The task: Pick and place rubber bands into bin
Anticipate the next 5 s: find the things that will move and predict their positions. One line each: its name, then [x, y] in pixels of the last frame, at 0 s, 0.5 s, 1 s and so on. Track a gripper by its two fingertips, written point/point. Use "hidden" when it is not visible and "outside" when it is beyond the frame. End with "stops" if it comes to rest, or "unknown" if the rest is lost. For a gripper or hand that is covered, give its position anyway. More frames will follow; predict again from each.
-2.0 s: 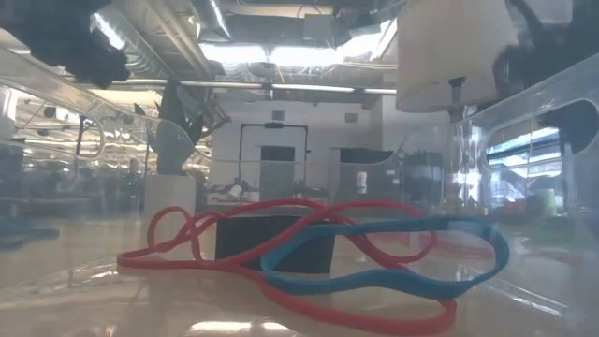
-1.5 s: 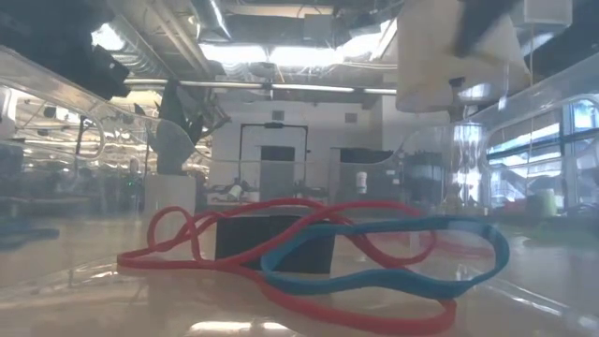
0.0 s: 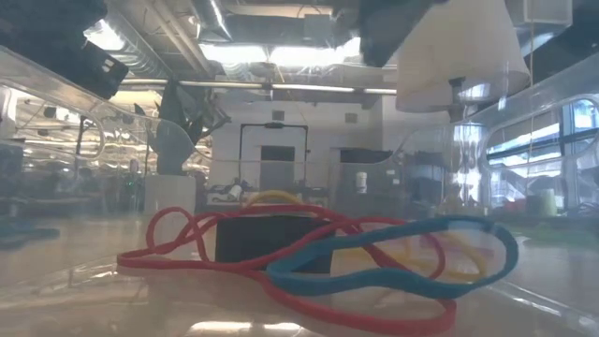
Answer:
red rubber band: hidden hidden hidden hidden hidden hidden [404, 183] [386, 120] hidden [257, 150] [274, 176]
robot's left gripper: [114, 93]/[114, 93] [117, 93]/[117, 93] [120, 93]/[120, 93] [123, 93]/[123, 92] [136, 74]/[136, 74] [134, 77]/[134, 77] [133, 82]/[133, 82] [133, 85]/[132, 85] [128, 84]/[128, 84] [127, 85]/[127, 85] [116, 96]/[116, 96]
robot's right gripper: [372, 52]/[375, 61] [414, 80]/[414, 80] [449, 94]/[449, 94] [413, 171]/[412, 171] [359, 193]/[362, 191] [358, 231]/[363, 226] [397, 182]/[397, 182] [370, 73]/[370, 73] outside outside [274, 157]/[281, 160]

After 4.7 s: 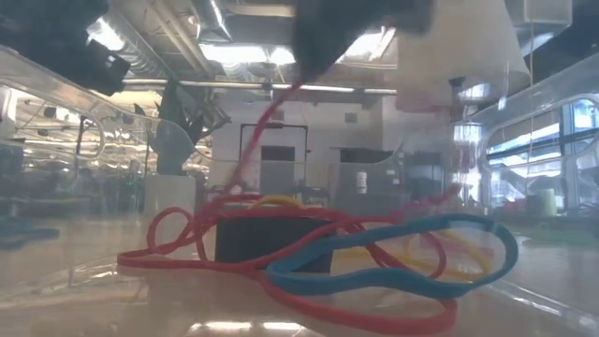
red rubber band: [257, 150] [285, 194] [314, 239] stops
blue rubber band: [13, 230] [13, 230] [13, 230] [13, 230] [13, 230] [13, 230] [13, 230] [13, 230] [46, 198] [112, 108] hidden
robot's left gripper: [121, 90]/[121, 90] [115, 97]/[115, 97] [116, 96]/[116, 96] [124, 94]/[124, 94] [136, 121]/[136, 121] [65, 183]/[61, 179] [34, 222]/[27, 224] [19, 233]/[17, 233] [44, 204]/[44, 204] [136, 84]/[136, 83] outside
robot's right gripper: [302, 69]/[303, 70] [280, 159]/[293, 165] [367, 88]/[369, 92] [375, 66]/[375, 67] [466, 110]/[465, 110] [493, 145]/[493, 145] [494, 146]/[493, 146] [494, 146]/[493, 146] [499, 145]/[499, 145] [492, 140]/[492, 140] [509, 161]/[509, 161]

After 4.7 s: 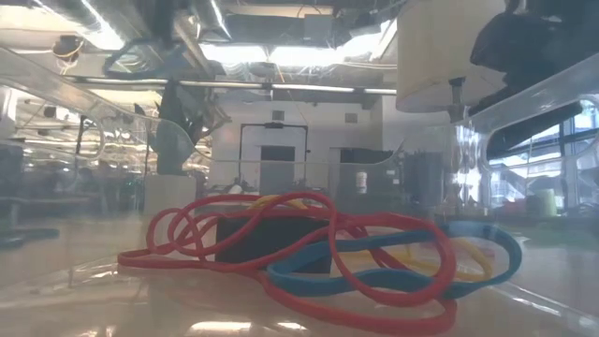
blue rubber band: [145, 59] hidden hidden [101, 276] stops
green rubber band: [554, 232] [554, 232] [554, 232] [554, 232] [554, 232] [554, 232] [554, 232] [554, 232] [548, 209] [523, 148] [419, 80]
robot's left gripper: [164, 52]/[164, 52] outside [181, 123]/[180, 122] [185, 108]/[182, 94] outside [278, 51]/[278, 51] [179, 48]/[179, 48] [140, 50]/[140, 50] [141, 49]/[141, 49] [145, 54]/[145, 54] [128, 47]/[128, 47]
robot's right gripper: [490, 143]/[490, 143] [521, 168]/[521, 168] [521, 166]/[521, 166] [524, 164]/[524, 164] [504, 143]/[503, 144] [492, 150]/[492, 150] [566, 187]/[568, 187] [555, 214]/[565, 213] [565, 236]/[565, 235] [501, 148]/[501, 148] [417, 71]/[417, 71]

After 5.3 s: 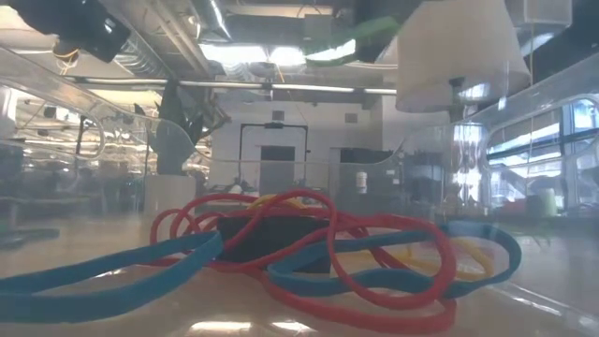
red rubber band: [314, 239] [314, 239] [318, 242] [326, 246] stops
green rubber band: [354, 41] [378, 105] [441, 188] [501, 252] stops
robot's left gripper: [112, 47]/[112, 47] [103, 45]/[103, 45] [99, 45]/[99, 45] [101, 46]/[101, 46] [105, 45]/[105, 45] [131, 47]/[131, 47] [90, 78]/[90, 78] outside outside outside outside
robot's right gripper: [367, 51]/[367, 51] [419, 117]/[419, 117] [415, 123]/[428, 125] [380, 94]/[386, 97] [342, 60]/[342, 60] [436, 84]/[436, 84] [497, 134]/[497, 134] [506, 147]/[506, 147] stops

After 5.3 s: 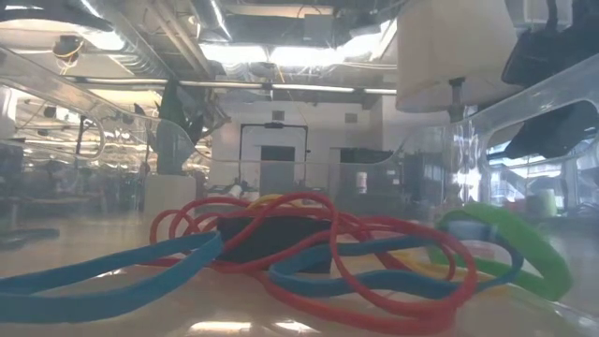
yellow rubber band: [391, 249] [391, 249] [391, 249] [391, 249] [392, 249] [401, 250] [419, 253] stops
red rubber band: [326, 246] [326, 246] [326, 246] [326, 246] [328, 246] [340, 247] [360, 252] stops
blue rubber band: [101, 279] [101, 279] [101, 279] [101, 279] [102, 280] [109, 285] [125, 284] stops
green rubber band: [501, 252] [501, 252] [501, 252] [501, 252] [502, 252] [513, 252] [537, 256] stops
yellow rubber band: hidden hidden hidden [229, 80] [221, 159] [200, 232] [251, 229] stops
robot's left gripper: outside outside outside outside [238, 152]/[237, 152] [235, 237]/[229, 237] [264, 144]/[239, 132] [258, 60]/[257, 59] [233, 76]/[233, 76] [164, 114]/[164, 114] [149, 116]/[149, 116]
robot's right gripper: [509, 143]/[509, 144] [509, 143]/[509, 144] [509, 143]/[509, 144] [509, 143]/[508, 144] [509, 143]/[508, 143] [509, 142]/[508, 143] [509, 143]/[509, 144] [509, 143]/[508, 144] [507, 141]/[507, 142] [447, 132]/[447, 133] [437, 175]/[440, 174]

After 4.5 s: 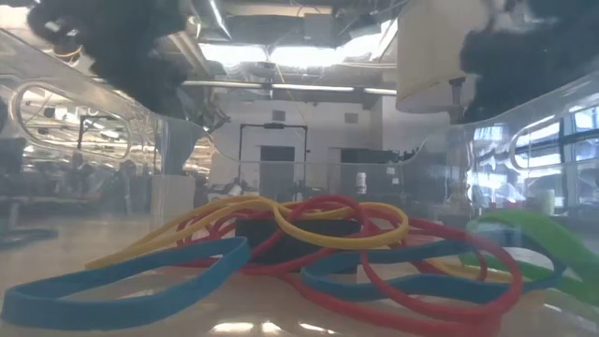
wide black rubber band: [427, 212] [427, 212] [427, 212] [432, 194] [425, 110] [396, 48] [378, 108] [361, 168] [290, 263] [285, 273] [285, 276]
robot's left gripper: [164, 114]/[164, 114] [149, 116]/[149, 116] stops
robot's right gripper: [447, 132]/[447, 133] [437, 175]/[440, 174] [443, 213]/[457, 208] [444, 200]/[445, 200] [429, 101]/[429, 101] outside [288, 57]/[288, 57] [355, 170]/[361, 173] [316, 55]/[348, 86] [294, 92]/[296, 93] [244, 126]/[248, 127]

